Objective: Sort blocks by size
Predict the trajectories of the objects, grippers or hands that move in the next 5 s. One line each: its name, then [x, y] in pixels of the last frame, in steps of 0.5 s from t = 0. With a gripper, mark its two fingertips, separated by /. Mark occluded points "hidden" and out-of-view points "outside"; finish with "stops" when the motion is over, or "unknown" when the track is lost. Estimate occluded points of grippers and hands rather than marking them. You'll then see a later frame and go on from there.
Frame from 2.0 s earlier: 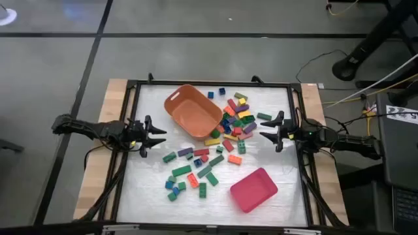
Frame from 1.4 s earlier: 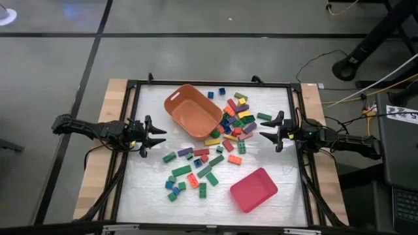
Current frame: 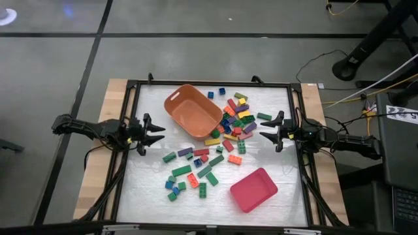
green studded brick: [169, 157] [169, 157] [169, 157] [169, 157] [169, 157] [170, 157] [175, 154] [186, 140] [187, 114] [191, 116] [196, 123]
robot's left gripper: [165, 130]/[165, 136] [166, 128]/[165, 134] [170, 138]/[171, 144] [169, 149]/[170, 155] [171, 154]/[172, 159] [170, 154]/[172, 159] [176, 156]/[176, 159] [190, 134]/[191, 137] [190, 115]/[191, 118] [192, 115]/[195, 119] [191, 112]/[196, 118]

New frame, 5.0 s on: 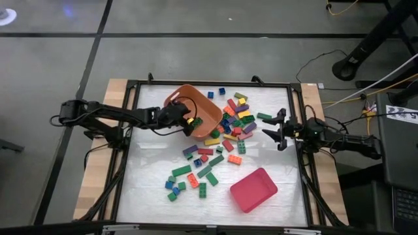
small red block: [237, 131] [237, 131] [237, 131] [237, 131] [237, 131] [237, 131] [237, 131] [237, 131] [236, 131] [235, 130] [240, 146]
robot's right gripper: [262, 130]/[262, 121] [253, 131]/[254, 122] [247, 132]/[248, 123] [244, 132]/[245, 124] [239, 131]/[241, 123] [235, 132]/[236, 124] [236, 133]/[237, 125] [237, 134]/[238, 126] [237, 134]/[238, 126] [237, 133]/[238, 127] [233, 147]/[230, 141]

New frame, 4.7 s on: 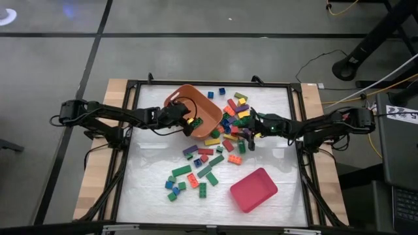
small red block: [235, 130] [243, 156] [249, 179] [248, 186] [247, 190] stops
small green cube: [189, 156] [189, 156] [189, 156] [189, 156] [189, 156] [189, 156] [189, 156] [189, 157] [190, 157] [196, 157] [211, 165]
robot's left gripper: [191, 112]/[196, 118] [191, 110]/[195, 117] [191, 110]/[196, 117] [191, 110]/[195, 117] [196, 113]/[199, 121] [192, 139]/[193, 148] [187, 151]/[189, 159] [188, 152]/[190, 160] [189, 152]/[191, 159] [192, 154]/[193, 157] [215, 163]/[215, 166]
robot's right gripper: [233, 134]/[234, 128] [241, 160]/[237, 155] [253, 185]/[248, 181] [254, 190]/[249, 185] [253, 190]/[247, 181] [253, 190]/[247, 181] [252, 188]/[246, 179] [252, 188]/[246, 179] [252, 188]/[246, 179] [251, 188]/[245, 180] [246, 187]/[239, 177]

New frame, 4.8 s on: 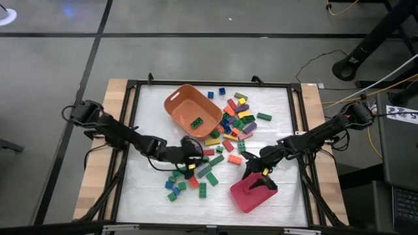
small green cube: [205, 159] [220, 175] [235, 192] [238, 190] [243, 200] stops
robot's left gripper: [205, 157]/[206, 160] [228, 179]/[228, 183] [239, 192]/[238, 197] [239, 185]/[238, 192] [237, 181]/[236, 190] [225, 167]/[224, 176] [220, 161]/[219, 170] stops
robot's right gripper: [249, 189]/[242, 180] [242, 168]/[239, 157] [240, 153]/[241, 143] [239, 147]/[240, 136] [237, 139]/[240, 130] [234, 136]/[238, 128] [231, 137]/[234, 131] [229, 136]/[231, 131] [229, 137]/[231, 132] [228, 135]/[233, 127] [225, 134]/[231, 126]

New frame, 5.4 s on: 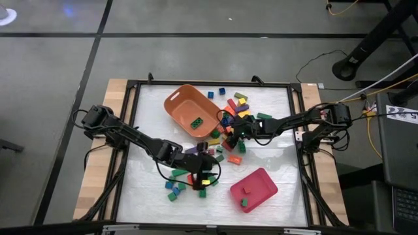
orange studded brick: [219, 128] [220, 128] [219, 123] [214, 113] [209, 114] [206, 122] [203, 131] stops
long purple block: [192, 151] [192, 151] [192, 151] [192, 151] [192, 151] [192, 151] [192, 151] [192, 151] [192, 151] [192, 139] [192, 125]
robot's left gripper: [218, 163]/[218, 172] [214, 151]/[215, 160] [195, 131]/[196, 141] [183, 132]/[185, 141] [179, 135]/[182, 142] [185, 146]/[187, 153] [186, 148]/[188, 156] [188, 147]/[190, 154] [189, 148]/[190, 153] [192, 148]/[192, 152] [192, 131]/[193, 135]
robot's right gripper: [226, 133]/[231, 127] [225, 131]/[227, 129] [226, 126]/[228, 123] [209, 111]/[211, 106] [208, 113]/[211, 106] [223, 106]/[226, 97] [239, 111]/[241, 103] [246, 118]/[249, 111] [247, 132]/[249, 126] [249, 135]/[253, 131] [249, 135]/[253, 132]

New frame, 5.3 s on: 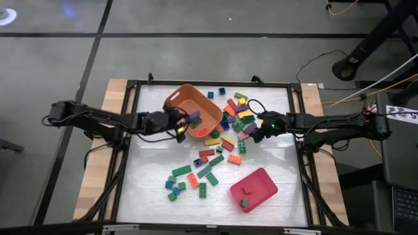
long purple block: [192, 116] [184, 112] stops
green studded brick: [242, 147] [242, 147] [242, 147] [242, 147] [242, 147] hidden hidden hidden hidden hidden [189, 105]
robot's left gripper: [190, 116]/[192, 120] [186, 107]/[191, 113] [186, 107]/[191, 113] [183, 111]/[187, 118] [183, 112]/[187, 119] [183, 112]/[187, 119] [183, 112]/[187, 119] [183, 112]/[187, 119] [183, 111]/[188, 118] [185, 119]/[188, 127] [185, 146]/[185, 155]
robot's right gripper: [249, 134]/[253, 132] [247, 134]/[252, 132] [241, 142]/[246, 141] [236, 143]/[243, 140] [238, 144]/[245, 142] [238, 146]/[245, 144] [238, 148]/[245, 146] [238, 146]/[243, 143] [218, 128]/[223, 123] [207, 116]/[211, 109] [206, 116]/[210, 108]

